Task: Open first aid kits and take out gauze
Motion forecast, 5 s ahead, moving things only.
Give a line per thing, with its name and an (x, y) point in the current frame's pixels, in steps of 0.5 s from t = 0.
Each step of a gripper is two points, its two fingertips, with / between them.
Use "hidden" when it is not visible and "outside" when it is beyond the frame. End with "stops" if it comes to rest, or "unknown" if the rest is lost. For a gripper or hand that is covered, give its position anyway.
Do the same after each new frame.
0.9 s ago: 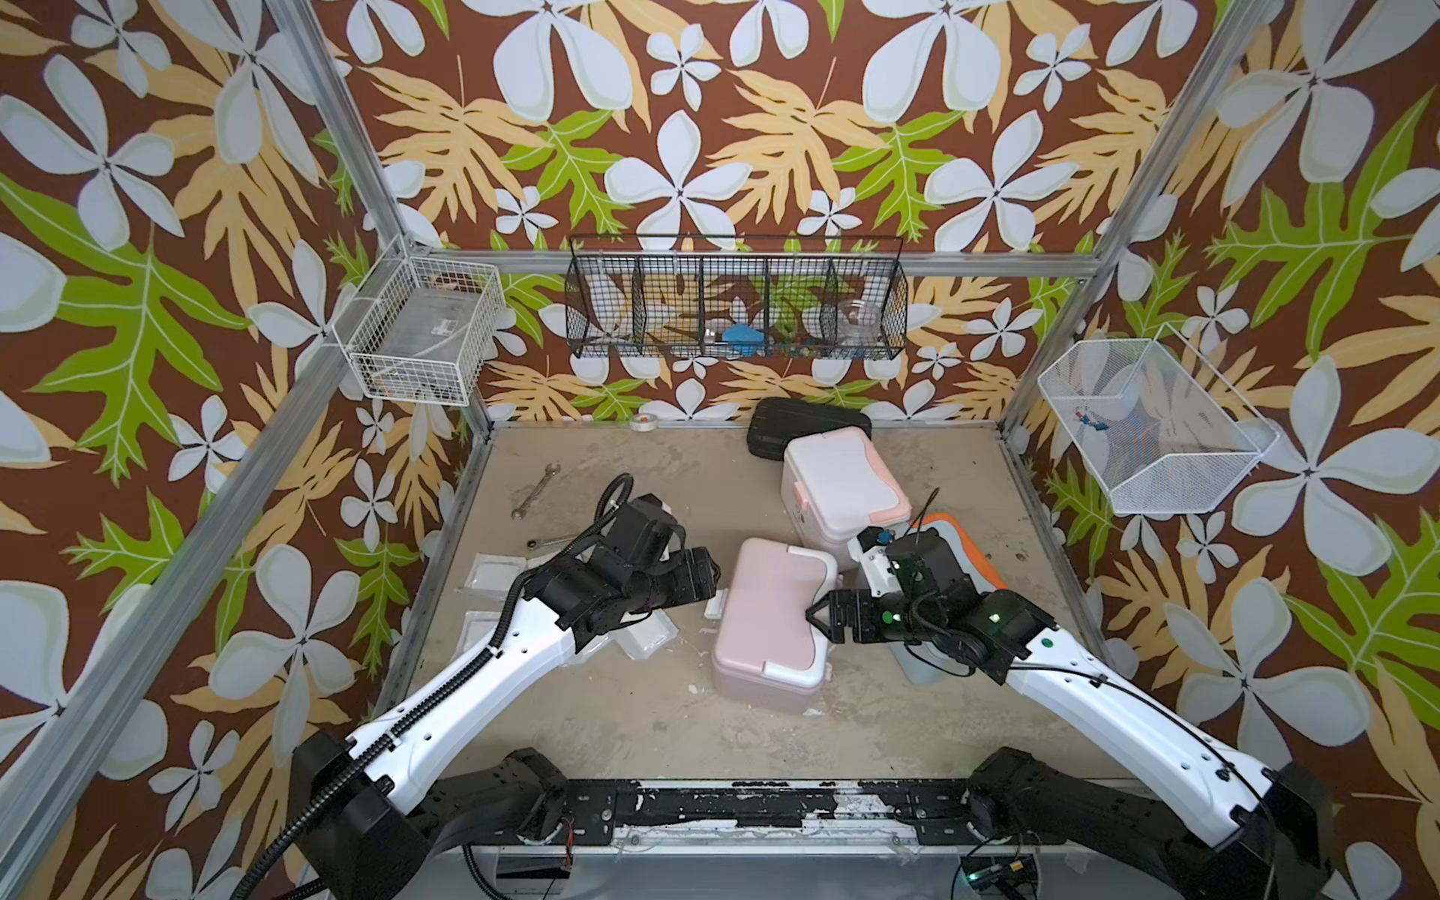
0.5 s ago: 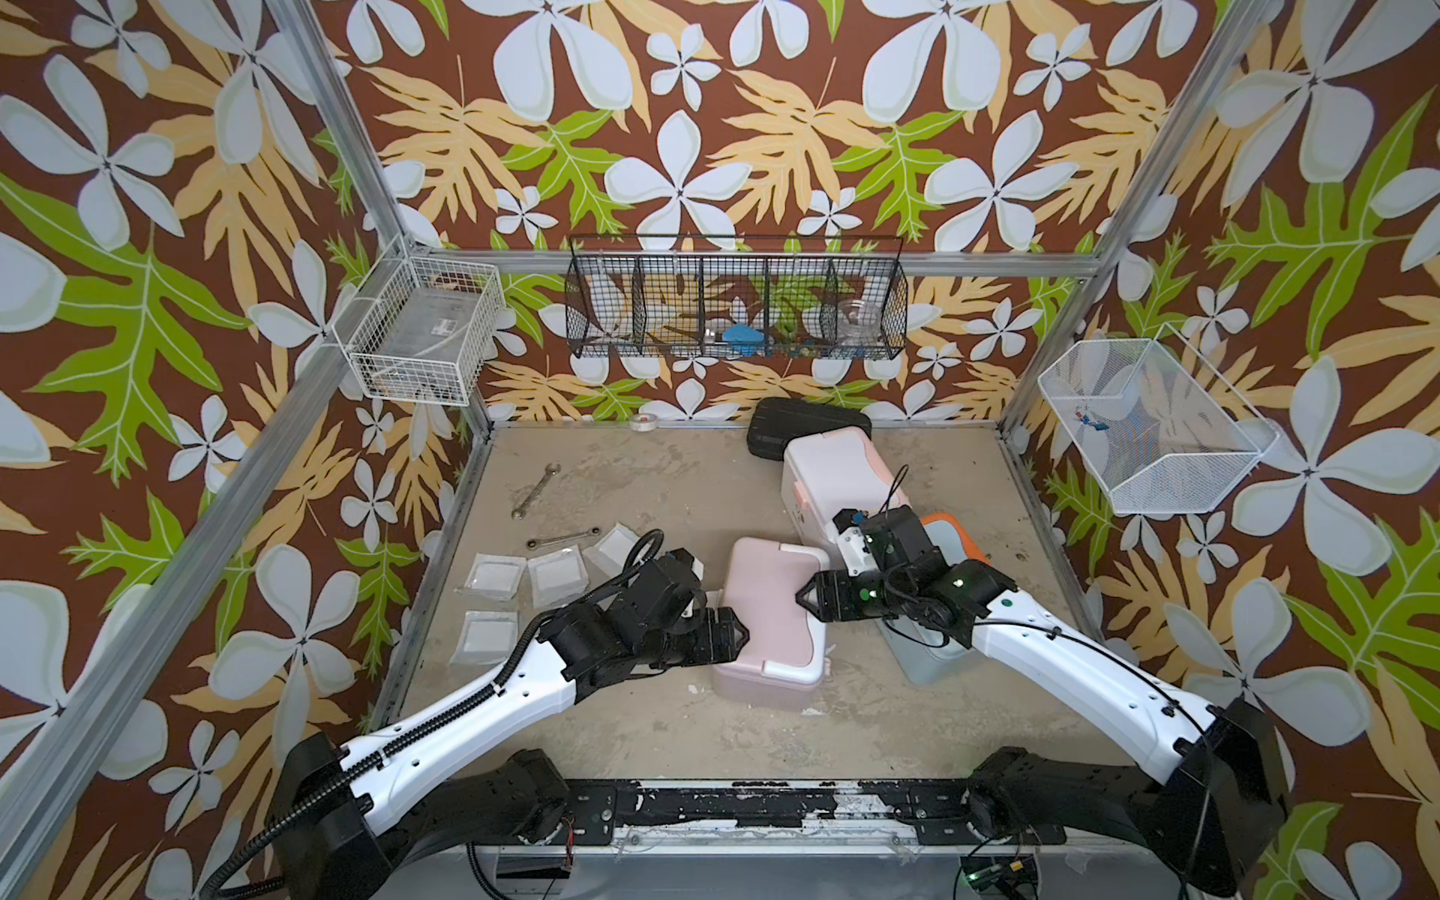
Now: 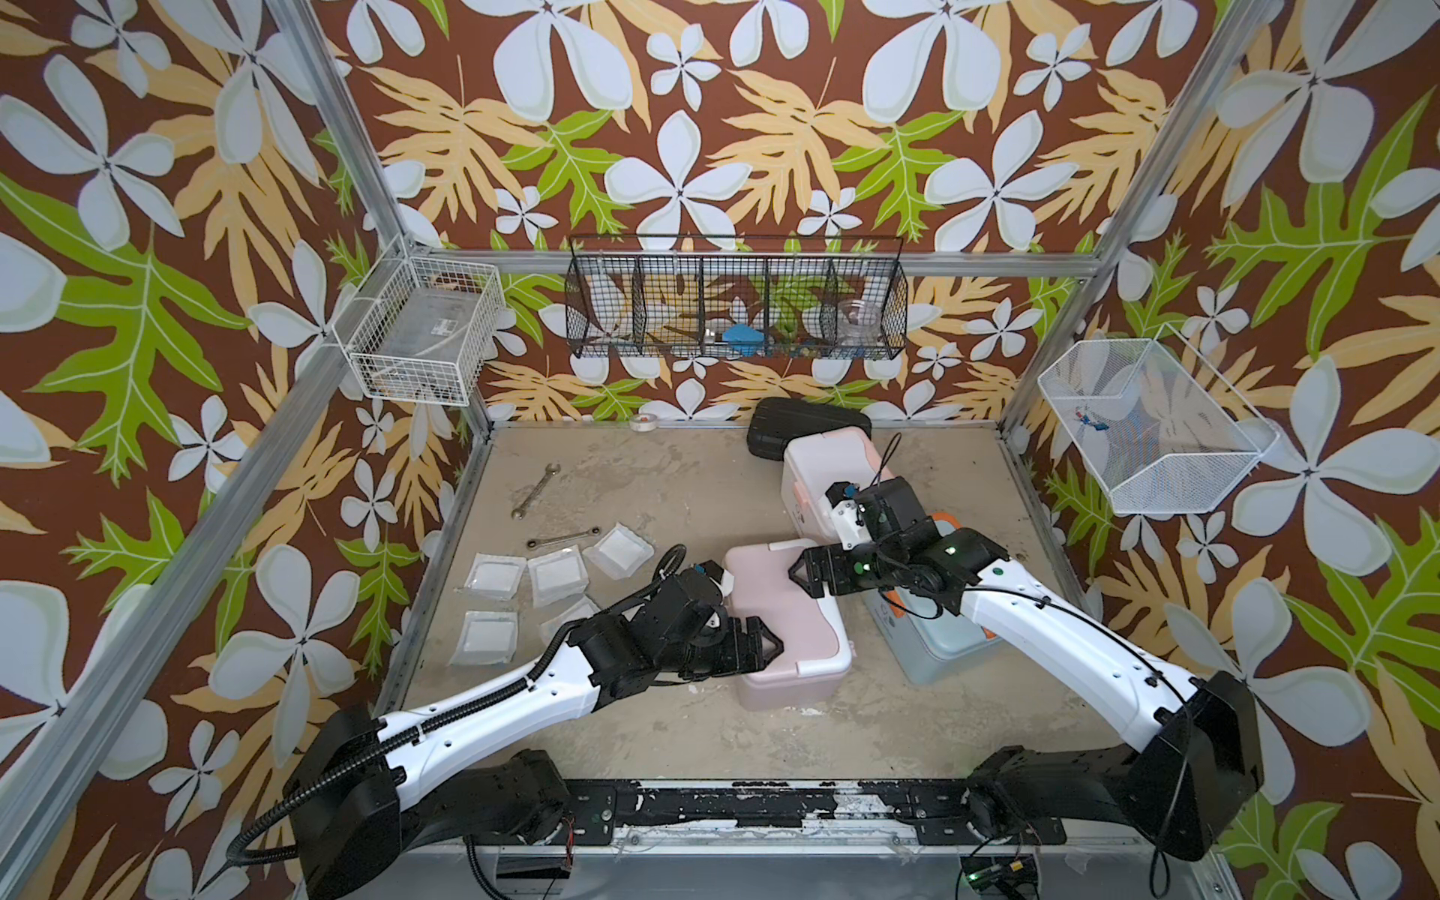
robot's left gripper: (739, 657)/(782, 648) (692, 624)/(735, 608) (697, 625)/(730, 604) (714, 632)/(737, 611) (733, 627)/(750, 608) (730, 627)/(746, 606) (724, 623)/(742, 605) (714, 620)/(741, 601) (714, 615)/(743, 595) (724, 617)/(754, 597) (727, 620)/(759, 600)
robot's right gripper: (791, 573)/(835, 566) (787, 573)/(814, 562) (776, 612)/(780, 610) stops

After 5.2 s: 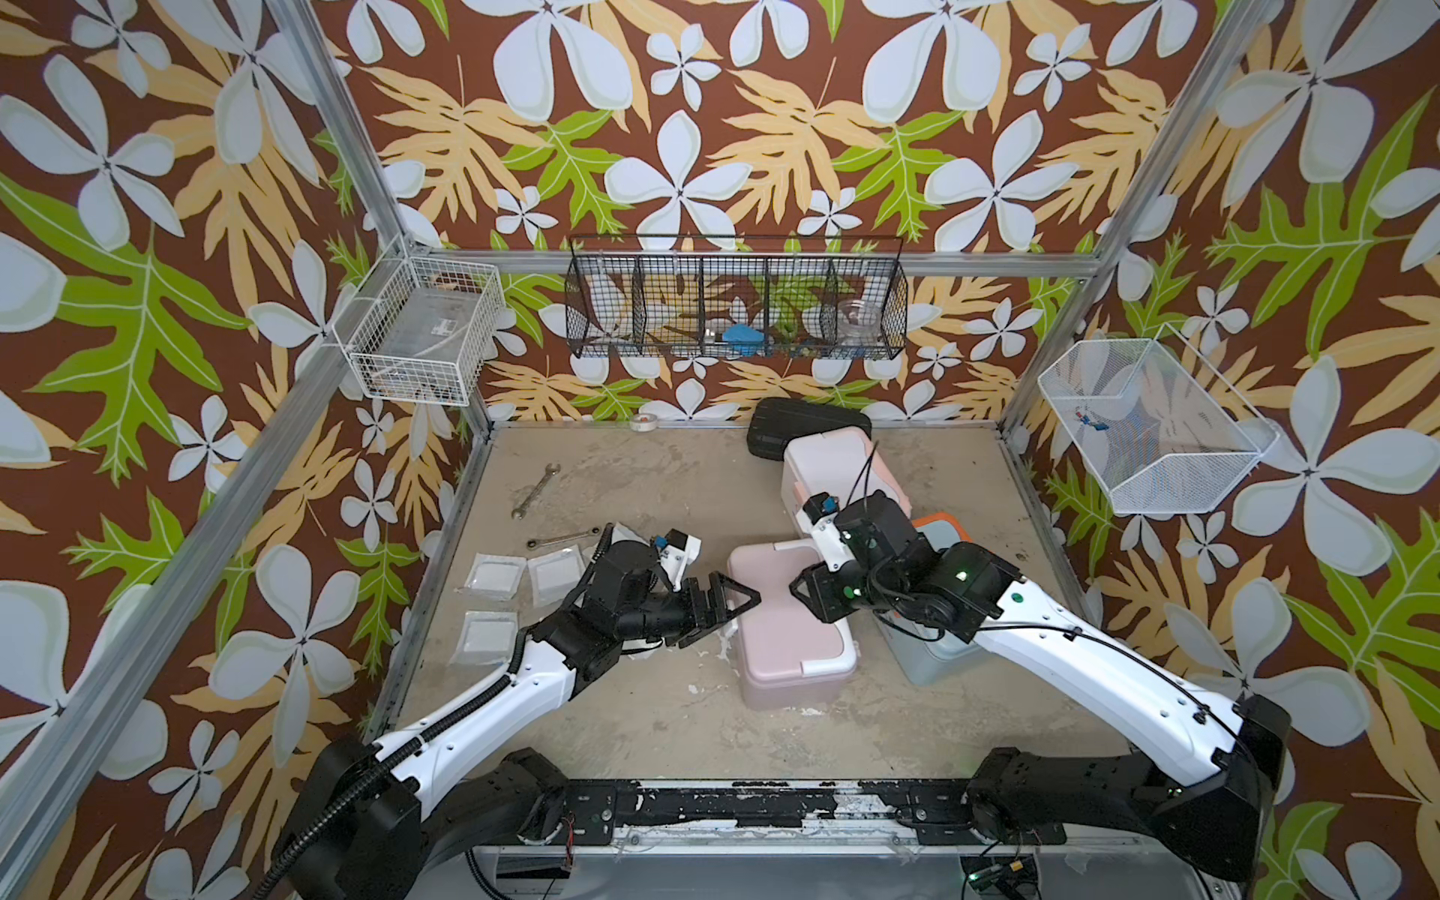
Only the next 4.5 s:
pink first aid box with white handle: (792, 623) (792, 623) (788, 619) (762, 585) (752, 571) stops
robot's left gripper: (728, 618)/(759, 598) (729, 619)/(760, 599) (732, 620)/(768, 597) (713, 568)/(750, 544) (666, 512)/(710, 494) (551, 528)/(609, 504) (529, 580)/(589, 566) (517, 568)/(574, 553) (529, 559)/(585, 547) (529, 558)/(586, 547)
robot's right gripper: (791, 589)/(810, 581) (810, 606)/(840, 599) (803, 604)/(832, 599) (776, 563)/(805, 560) (796, 535)/(849, 523) (905, 511)/(972, 512) (955, 532)/(1017, 547) (957, 515)/(1019, 529) (940, 506)/(1002, 511) (929, 510)/(992, 508)

